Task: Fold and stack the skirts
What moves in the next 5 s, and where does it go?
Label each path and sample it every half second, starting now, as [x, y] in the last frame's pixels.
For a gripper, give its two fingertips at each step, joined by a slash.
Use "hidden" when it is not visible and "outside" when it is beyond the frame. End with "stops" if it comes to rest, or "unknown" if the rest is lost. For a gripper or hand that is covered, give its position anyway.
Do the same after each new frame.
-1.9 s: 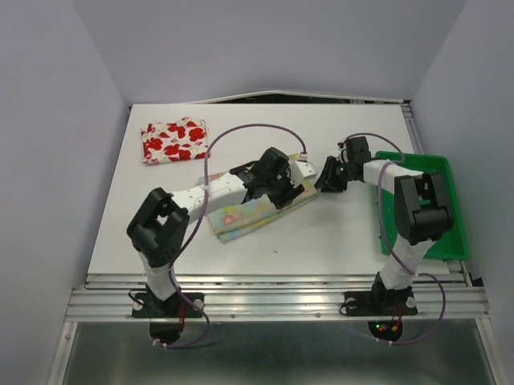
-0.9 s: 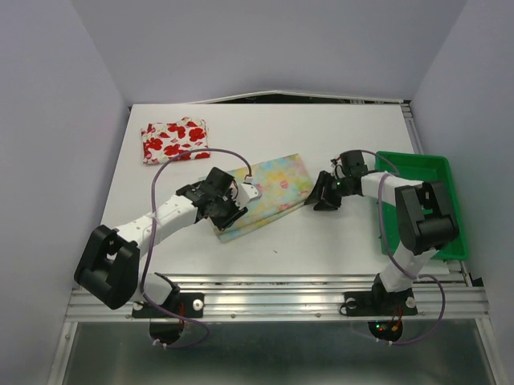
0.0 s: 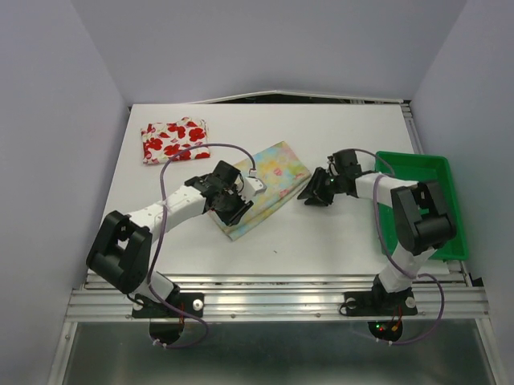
robot's left gripper: [234, 217]/[239, 223] [236, 219]/[240, 224] [236, 219]/[240, 224] [232, 215]/[237, 220] [236, 221]/[236, 221] [240, 223]/[240, 223] [242, 230]/[242, 230] [243, 230]/[243, 230] [243, 230]/[243, 230] [240, 227]/[244, 230] [197, 169]/[215, 175]
robot's right gripper: [297, 197]/[303, 202] [253, 226]/[256, 229] [245, 224]/[247, 226] [246, 223]/[247, 225] [246, 223]/[247, 225] [246, 223]/[247, 225] [251, 221]/[253, 223] [289, 190]/[289, 191] [273, 169]/[274, 170] [283, 193]/[284, 193] [263, 185]/[272, 187]

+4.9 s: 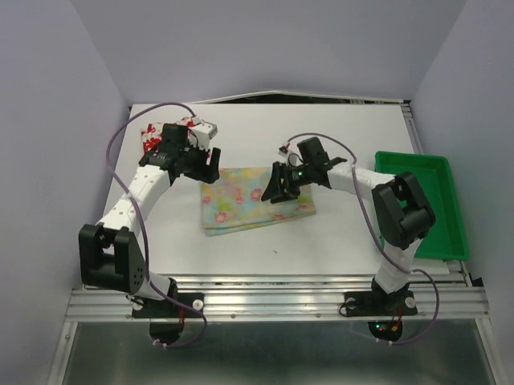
pastel floral skirt: [255, 199] [255, 199] [263, 201] [269, 204] [270, 207] [269, 210] stops
robot's left gripper: [202, 170]/[220, 177] [185, 188]/[200, 189] [207, 188]/[208, 188] [255, 151]/[265, 154] [199, 151]/[208, 153] [224, 193]/[227, 193] [207, 166]/[226, 174] [232, 178]/[240, 206] [266, 238]/[261, 260] [266, 248]/[263, 265] [265, 255]/[265, 255]
robot's right gripper: [262, 199]/[271, 202] [278, 157]/[290, 152] [289, 183]/[298, 178] [297, 218]/[307, 215] [296, 220]/[307, 221] [292, 225]/[302, 231] [295, 216]/[309, 220] [284, 170]/[292, 170] [249, 205]/[254, 206] stops

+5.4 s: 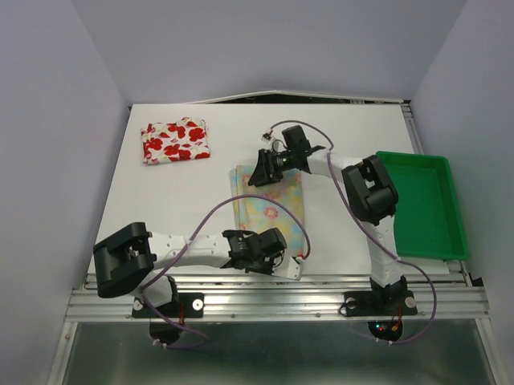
robot's left gripper: [262, 262]/[262, 262] [258, 270]/[258, 270] [268, 229]/[268, 229] [256, 202]/[256, 202] [258, 192]/[258, 192] [256, 201]/[256, 201] [258, 203]/[258, 203] [261, 195]/[261, 195] [259, 195]/[259, 195] [259, 190]/[259, 190] [261, 190]/[261, 190]
robot's right gripper: [248, 185]/[254, 186] [255, 185]/[260, 185] [256, 192]/[259, 192] [257, 195]/[260, 194] [257, 195]/[259, 195] [256, 193]/[259, 193] [264, 181]/[265, 181] [263, 191]/[264, 191] stops

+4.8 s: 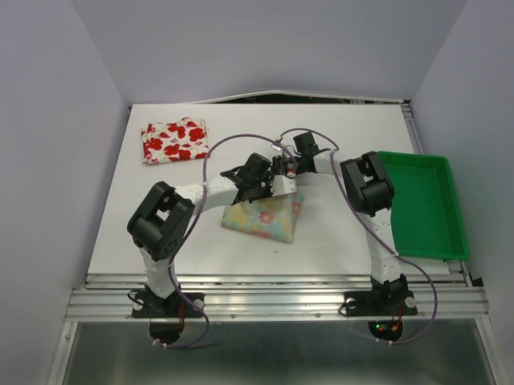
pastel floral skirt: [263, 213] [262, 214] [262, 215] [261, 215] [261, 211] [259, 197] stops
robot's left gripper: [260, 190]/[260, 190] [259, 178]/[262, 194] [246, 151]/[256, 168] [257, 193]/[259, 196] [263, 210]/[264, 210] [261, 192]/[262, 192] [260, 192]/[260, 191] [236, 176]/[244, 176] [172, 153]/[196, 151] [158, 163]/[183, 158] [161, 167]/[186, 162]
robot's right gripper: [263, 191]/[264, 191] [264, 191]/[264, 191] [264, 191]/[264, 191] [262, 189]/[262, 189] [260, 176]/[262, 176] [284, 161]/[288, 164] [269, 187]/[272, 190] [274, 183]/[277, 185] [235, 159]/[249, 157] [231, 179]/[245, 175] [229, 179]/[246, 174]

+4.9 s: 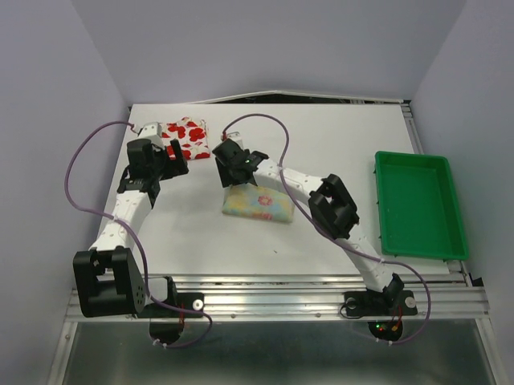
pastel floral skirt: [260, 194] [260, 194] [258, 192] [258, 190] [257, 190] [255, 189] [245, 171] [234, 153] [219, 135] [211, 129] [201, 131]
robot's left gripper: [161, 166]/[185, 162] [162, 166]/[186, 161] [172, 171]/[195, 169] [207, 195]/[222, 192] [231, 200]/[243, 195] [237, 196]/[244, 191] [237, 187]/[237, 186] [220, 154]/[221, 154] [201, 125]/[202, 126] [197, 121]/[198, 121] [193, 119]/[195, 120]
robot's right gripper: [229, 179]/[246, 174] [225, 181]/[241, 176] [233, 181]/[233, 181] [232, 181]/[232, 181] [231, 179]/[231, 179] [232, 175]/[232, 175] [231, 162]/[252, 165] [294, 103]/[318, 111] [287, 116]/[311, 122] stops

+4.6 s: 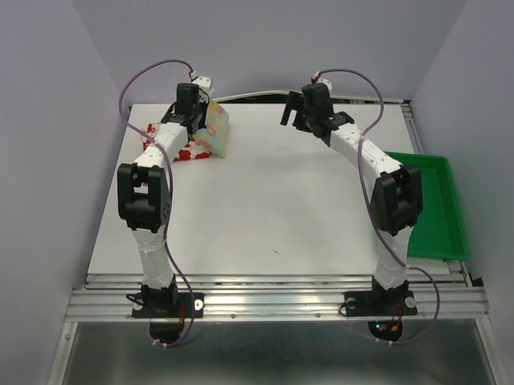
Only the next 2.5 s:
pastel floral skirt: [210, 128] [198, 132] [186, 136] [180, 137] stops
robot's left gripper: [196, 119]/[198, 119] [191, 119]/[192, 120] [170, 132]/[171, 132] [166, 146]/[167, 146] [153, 144]/[163, 144] [134, 125]/[152, 126]
robot's right gripper: [286, 117]/[310, 123] [286, 118]/[310, 123] [285, 123]/[310, 128] [285, 124]/[309, 129] [285, 127]/[309, 132] [285, 133]/[309, 135]

